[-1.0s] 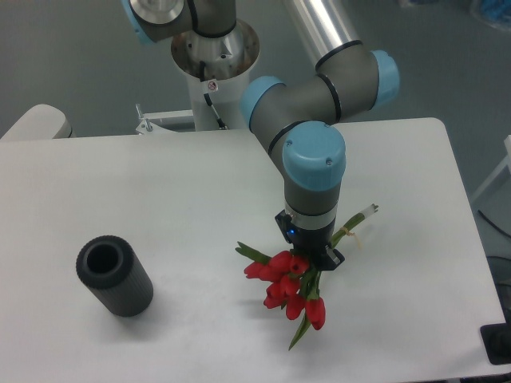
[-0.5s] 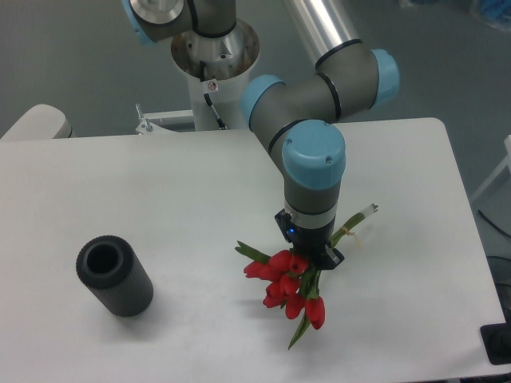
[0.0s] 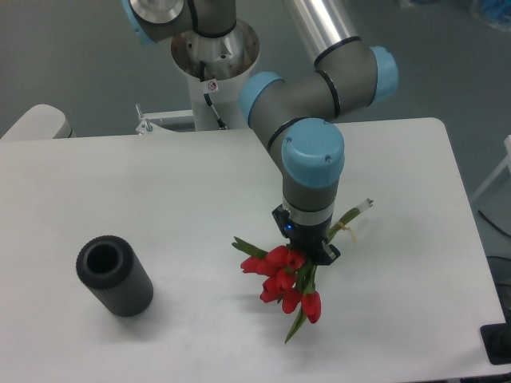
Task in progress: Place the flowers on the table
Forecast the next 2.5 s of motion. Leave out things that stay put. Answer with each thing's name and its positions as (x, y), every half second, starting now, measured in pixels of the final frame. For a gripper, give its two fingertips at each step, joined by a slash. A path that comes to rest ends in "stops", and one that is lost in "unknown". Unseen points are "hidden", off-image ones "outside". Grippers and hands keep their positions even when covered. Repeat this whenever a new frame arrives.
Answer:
bouquet of red tulips: (299, 263) (275, 233) (239, 205) (227, 201) (222, 204) (217, 207)
gripper: (308, 262)/(298, 253) (286, 232)/(279, 222) (242, 202)/(238, 191) (212, 197)/(207, 177) (223, 208)/(212, 172) (279, 240)/(261, 204)

